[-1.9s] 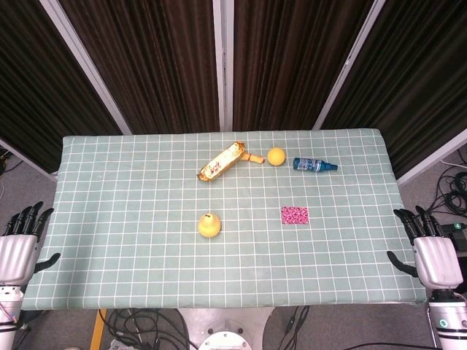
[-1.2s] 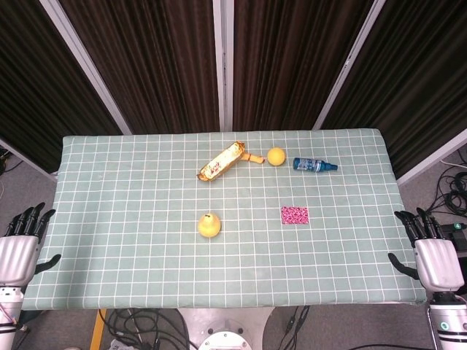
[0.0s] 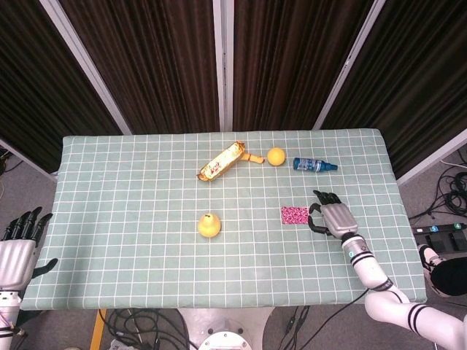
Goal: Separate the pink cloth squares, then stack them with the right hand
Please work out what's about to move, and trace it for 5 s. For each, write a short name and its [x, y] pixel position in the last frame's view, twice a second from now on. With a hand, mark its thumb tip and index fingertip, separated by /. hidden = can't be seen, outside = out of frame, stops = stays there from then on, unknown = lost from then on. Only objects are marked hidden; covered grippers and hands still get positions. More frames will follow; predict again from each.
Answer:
pink patterned cloth square: [295, 215] [295, 215] [285, 217] [285, 217] [285, 217] [276, 220] [263, 225] stops
pink patterned cloth square: hidden hidden hidden hidden [293, 216] [287, 216] [287, 216] [287, 216] [286, 219] [287, 223] [287, 224]
right robot hand: [309, 217]/[310, 213] [300, 217]/[300, 214] [279, 224]/[279, 220] [287, 221]/[287, 217] [303, 222]/[304, 219] [290, 224]/[290, 219] [272, 227]/[272, 223] [288, 214]/[289, 209] [287, 217]/[288, 213] [293, 224]/[292, 220] [280, 218]/[281, 215]

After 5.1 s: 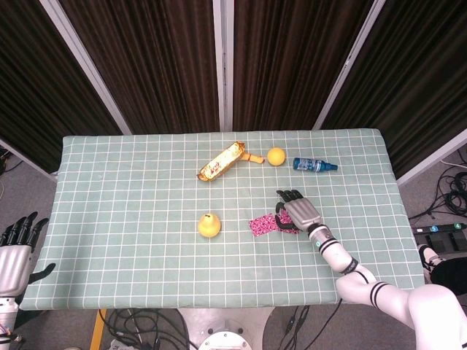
pink patterned cloth square: [287, 225] [290, 227] [295, 233] [295, 233] [296, 238] stops
pink patterned cloth square: [295, 215] [295, 215] [295, 215] [295, 215] [295, 215] [295, 215] [295, 215] [295, 217] [279, 218] [266, 226] [262, 227]
right robot hand: [277, 217]/[277, 213] [279, 224]/[279, 219] [290, 233]/[290, 228] [289, 226]/[290, 222] [296, 232]/[296, 227] [298, 226]/[293, 204] [297, 227]/[293, 206] [297, 226]/[293, 208] [282, 227]/[277, 208] [271, 233]/[263, 216] [267, 233]/[259, 217]

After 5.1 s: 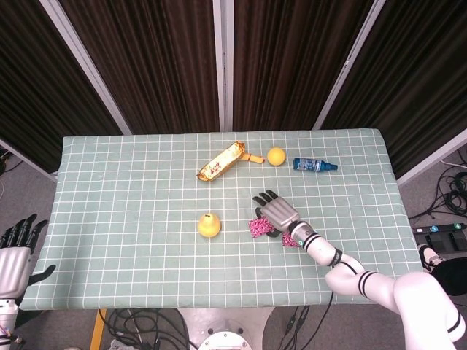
pink patterned cloth square: [296, 238] [296, 238] [296, 238] [296, 238] [296, 238] [296, 238] [294, 237] [278, 231] [262, 225] stops
right robot hand: [267, 233]/[259, 217] [267, 233]/[259, 215] [276, 231]/[268, 211] [298, 243]/[293, 221] [299, 249]/[295, 227] [299, 249]/[295, 229] [297, 246]/[293, 229] [281, 238]/[277, 223] [266, 233]/[260, 217] [267, 234]/[259, 217] [278, 230]/[269, 210]

